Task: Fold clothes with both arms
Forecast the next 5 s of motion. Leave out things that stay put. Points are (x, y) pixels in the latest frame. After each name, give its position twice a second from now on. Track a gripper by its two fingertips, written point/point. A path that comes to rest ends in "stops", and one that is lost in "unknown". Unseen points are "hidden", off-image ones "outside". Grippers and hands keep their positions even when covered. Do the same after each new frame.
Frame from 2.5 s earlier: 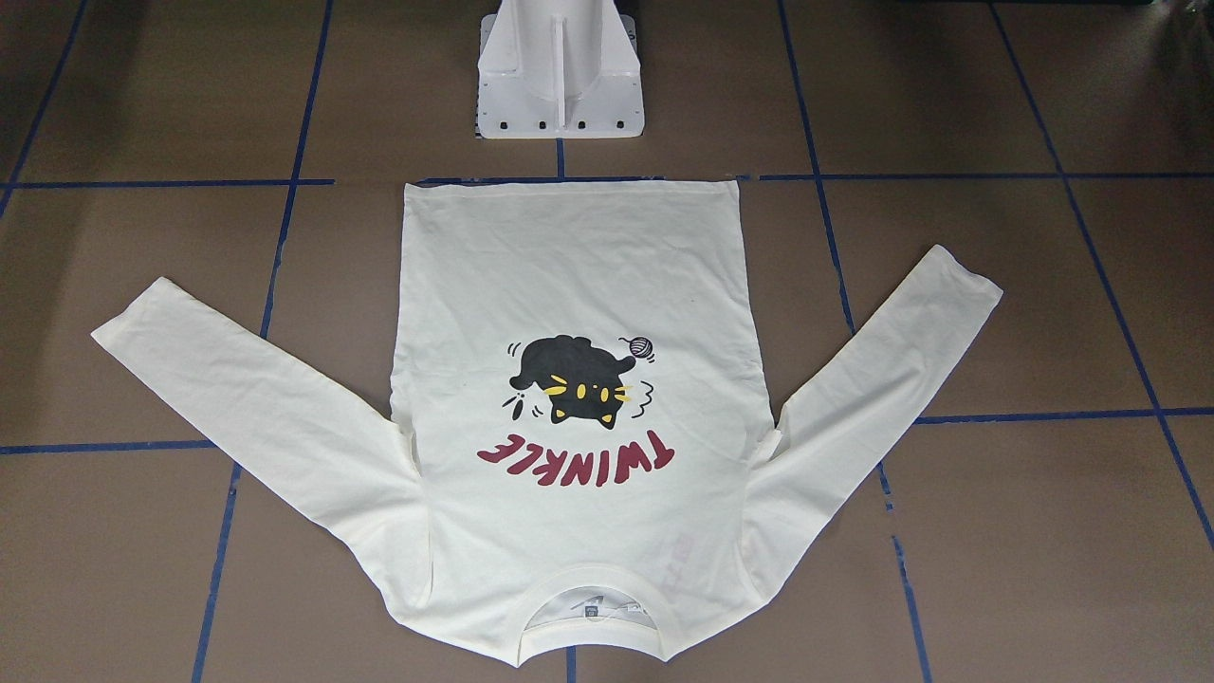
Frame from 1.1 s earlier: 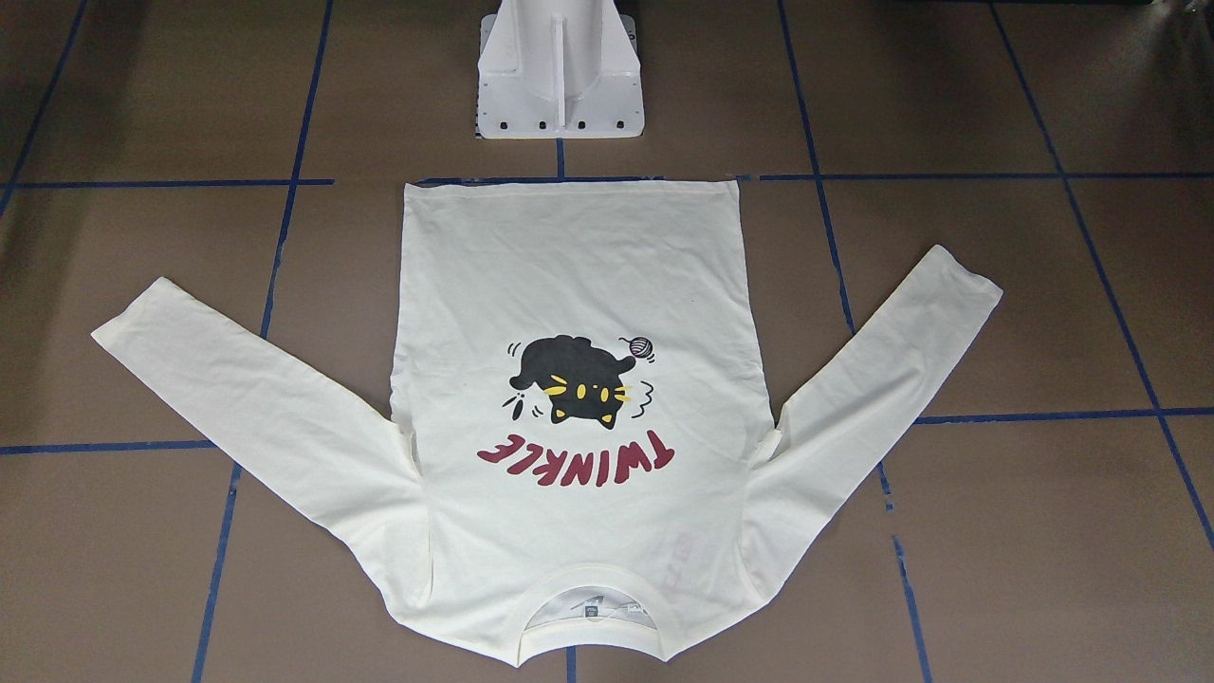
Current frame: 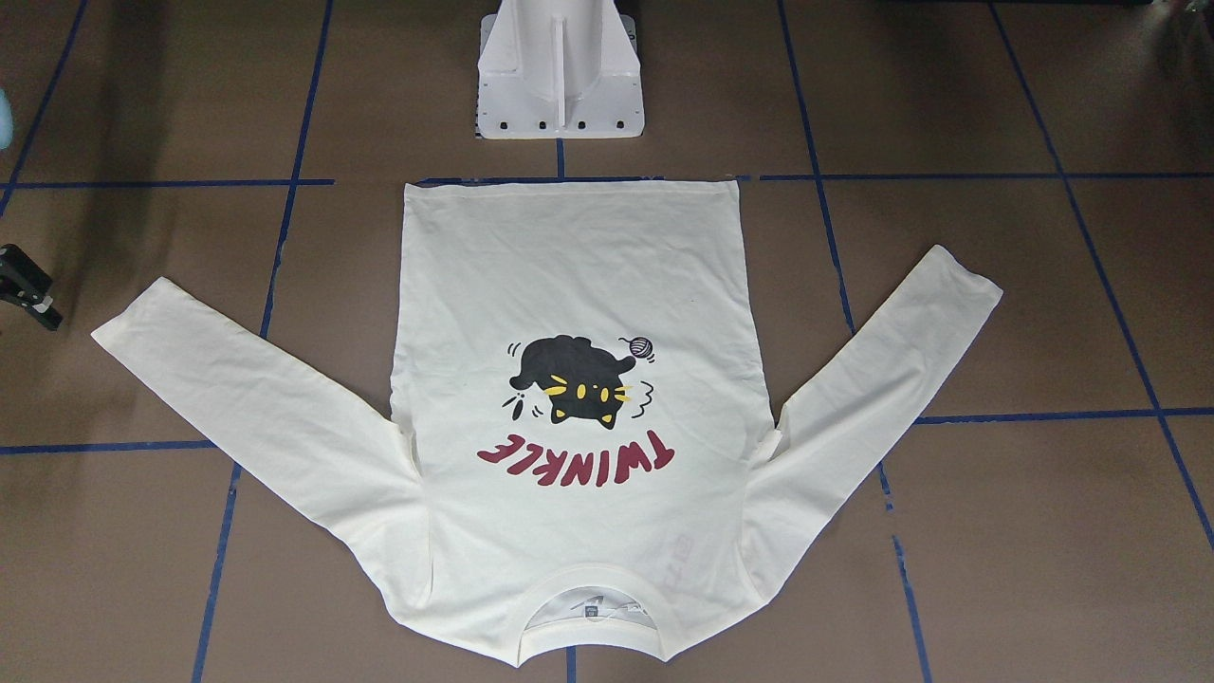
cream long-sleeve shirt with cat print: (569, 415) (569, 415) (569, 415) (569, 415) (571, 415) (572, 415) (578, 417) (595, 421) (609, 422) stops
robot's right gripper: (57, 326)/outside (113, 323)/(62, 335) (117, 328)/(82, 335) (115, 330)/(94, 335) (105, 334)/(103, 334) (117, 333)/(117, 333) (209, 375)/(208, 375) (406, 395)/(405, 395) (617, 400)/(617, 401) (731, 394)/(731, 394) (777, 385)/(757, 385)

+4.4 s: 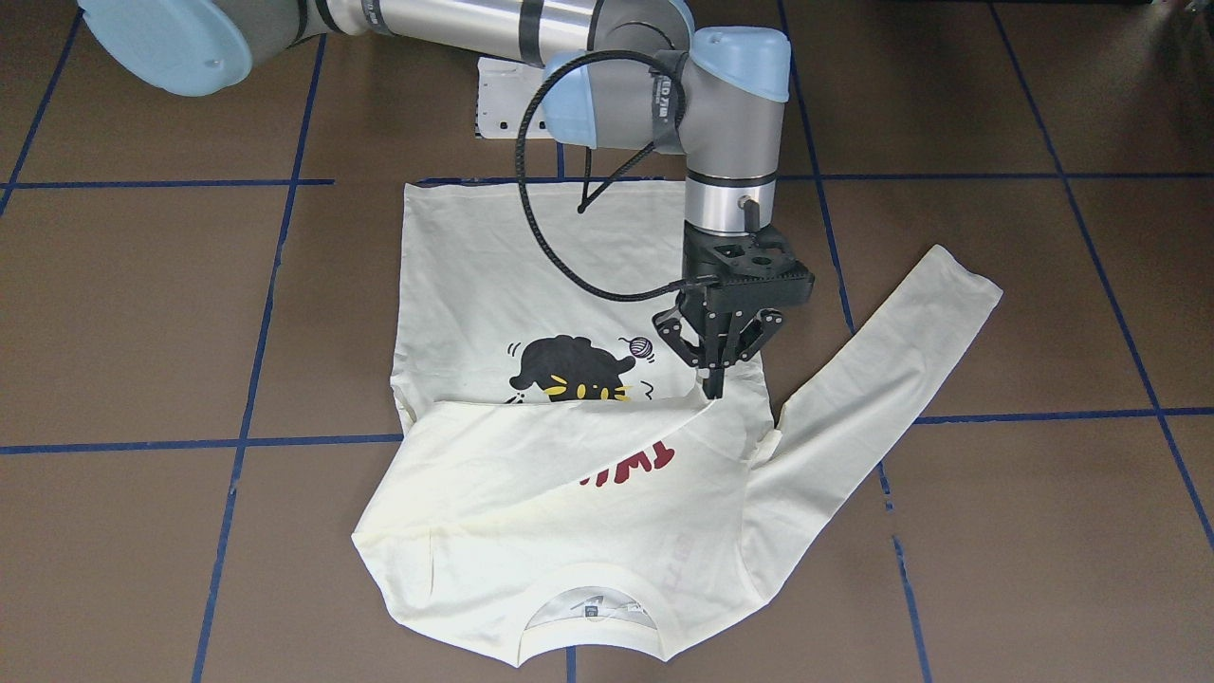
robot's left gripper: outside outside outside outside (1149, 326)/(1071, 298) (1050, 288)/(985, 259) (980, 269)/(924, 244) (961, 266)/(915, 245) (955, 265)/(921, 250) (941, 258)/(941, 258) (953, 272)/(952, 271)
robot's right gripper: (707, 398)/(707, 398) (761, 386)/(759, 386) (807, 383)/(744, 384) (743, 409)/(654, 407) (532, 431)/(439, 442) (317, 373)/(224, 396) (195, 307)/(103, 333) (181, 295)/(90, 322) stops

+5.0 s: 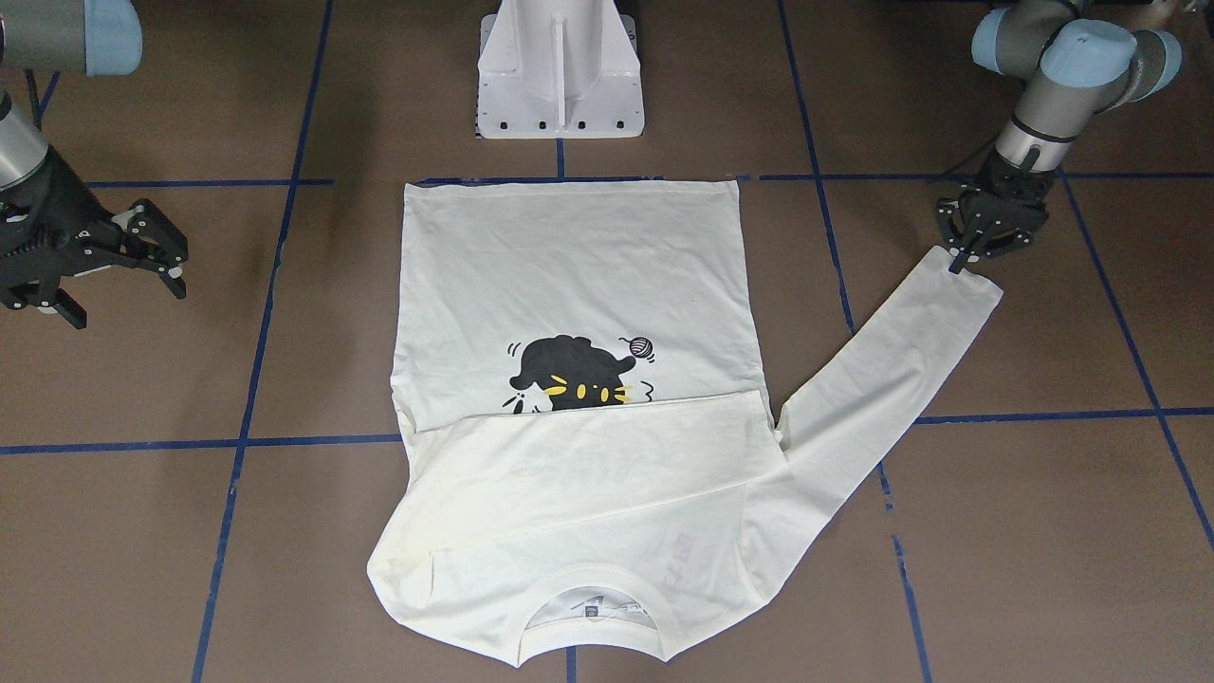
robot's left gripper: (953, 272)/(953, 272) (963, 276)/(948, 270) (985, 277)/(934, 256) (983, 277)/(933, 257) (981, 277)/(932, 256) (977, 276)/(928, 255) (967, 274)/(927, 256) (945, 265)/(944, 264) (957, 279)/(956, 278) (906, 339)/(905, 338) (766, 372)/(764, 372)
robot's right gripper: (181, 295)/(89, 322) (180, 295)/(89, 322) (179, 295)/(87, 322) (177, 296)/(86, 323) (177, 296)/(85, 322) (177, 296)/(85, 322) (177, 296)/(85, 322) (177, 296)/(85, 322) (130, 299)/(35, 326) outside outside

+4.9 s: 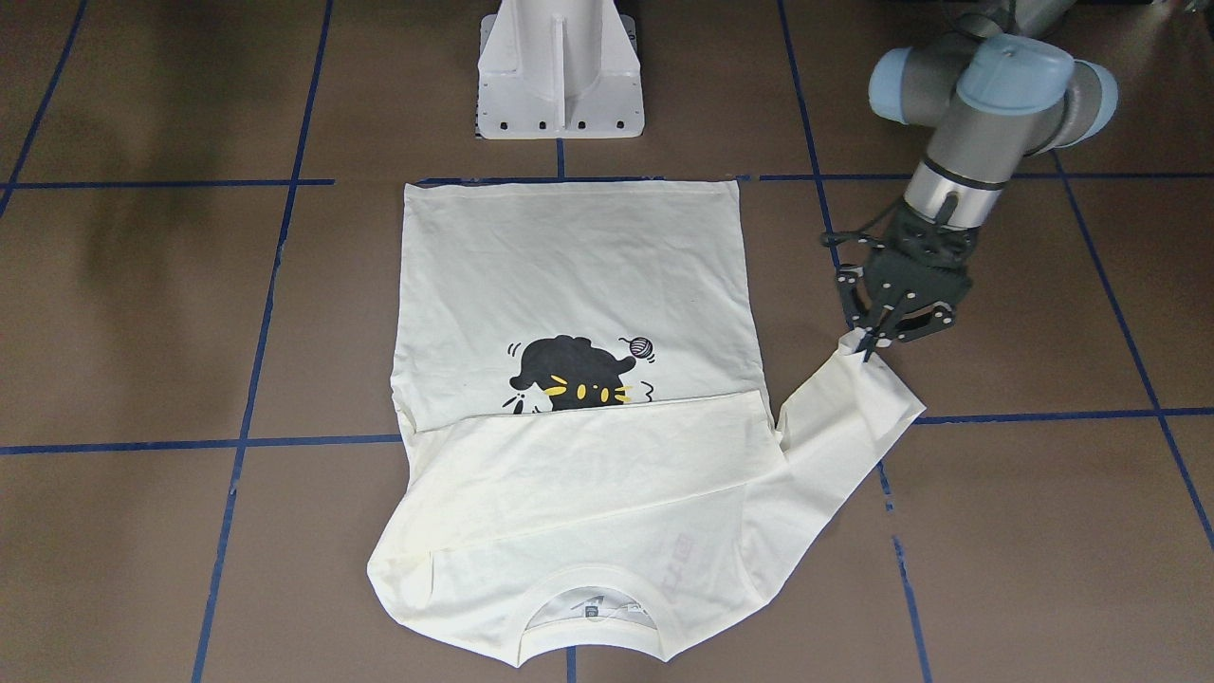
robot's left gripper: (794, 370)/(792, 370) (611, 390)/(609, 390) (510, 396)/(507, 395) (472, 394)/(439, 387) (532, 387)/(456, 362) (734, 388)/(655, 358) (891, 405)/(811, 367) (982, 413)/(898, 375) stops
robot's right gripper: outside outside outside outside outside (140, 308)/(42, 344) (354, 316)/(267, 344) (485, 367)/(413, 386) (538, 411)/(478, 423) (540, 429)/(499, 438) (531, 428)/(497, 436)

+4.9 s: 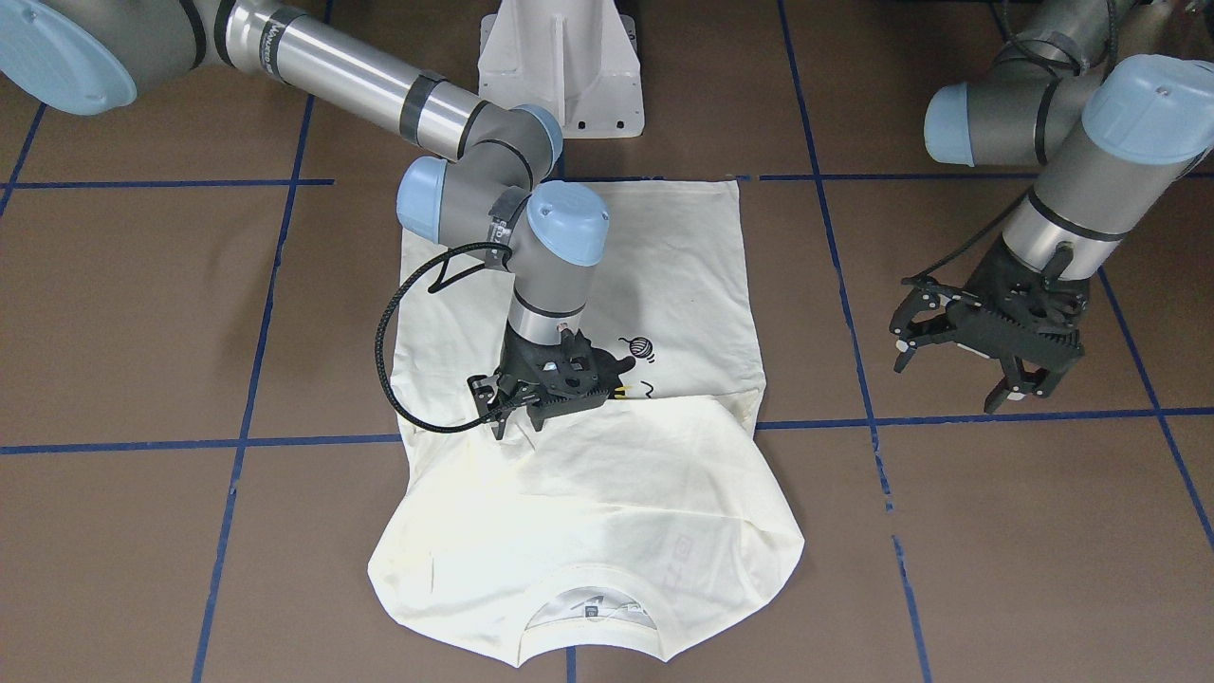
robot's left gripper: (983, 408)/(901, 370) (984, 408)/(901, 370) (983, 408)/(900, 370) (980, 406)/(898, 369) (978, 405)/(895, 368) (961, 392)/(879, 361) (895, 306)/(822, 283) (796, 235)/(737, 226) (742, 202)/(711, 203) (746, 191)/(718, 194) (748, 192)/(721, 194)
robot's right gripper: (534, 428)/(498, 436) (519, 432)/(496, 437) (498, 441)/(497, 441) (440, 462)/(438, 462) (447, 455)/(399, 470) (467, 383)/(390, 406) (451, 287)/(384, 301) (426, 208)/(367, 213) (420, 186)/(363, 185) stops

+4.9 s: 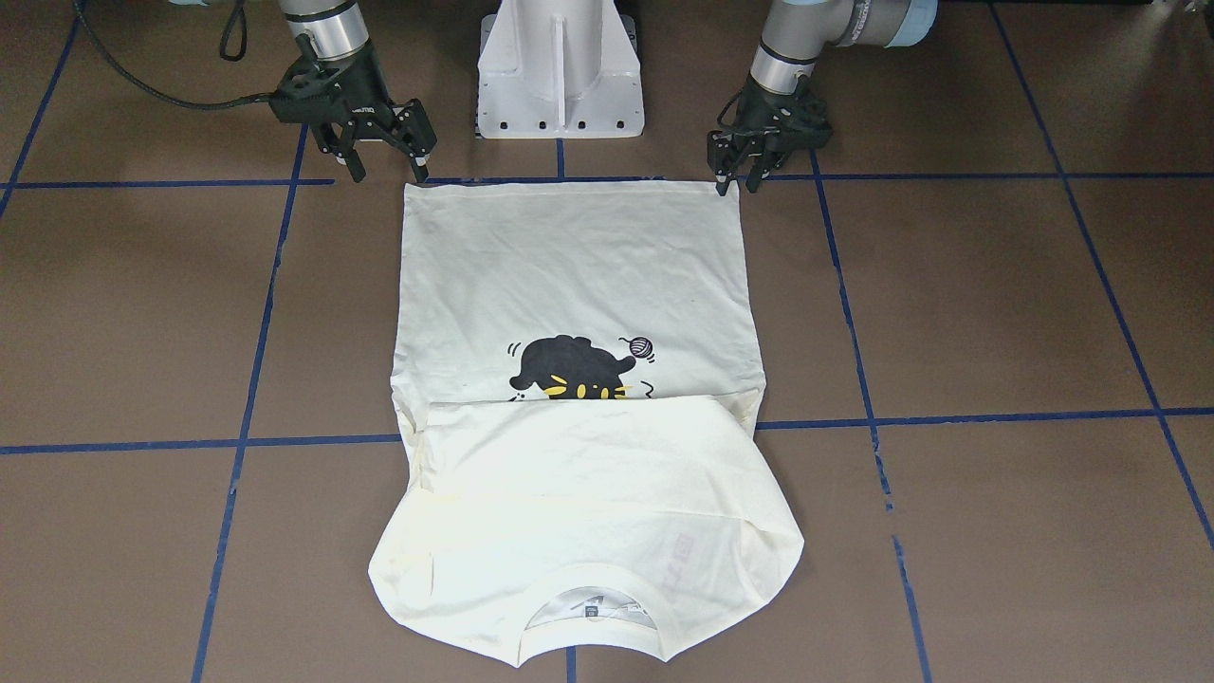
cream long-sleeve shirt with cat print: (582, 425) (582, 425) (582, 425) (582, 425) (582, 425) (582, 425) (582, 425) (582, 425) (582, 425) (580, 377) (576, 291)
robot's left gripper: (748, 192)/(721, 194) (742, 190)/(722, 192) (738, 188)/(720, 190) (728, 189)/(728, 189) (724, 186)/(723, 186) (722, 184)/(722, 184) (722, 184)/(722, 184) (722, 184)/(722, 184) (717, 169)/(716, 169) (722, 30)/(722, 30) (738, 10)/(738, 9)
robot's right gripper: (422, 183)/(365, 182) (422, 183)/(364, 182) (421, 183)/(363, 182) (421, 183)/(364, 182) (428, 178)/(379, 173) (426, 187)/(390, 182) (429, 193)/(398, 188) (420, 196)/(406, 194) (409, 189)/(408, 189) (365, 78)/(364, 77) (372, 63)/(370, 63)

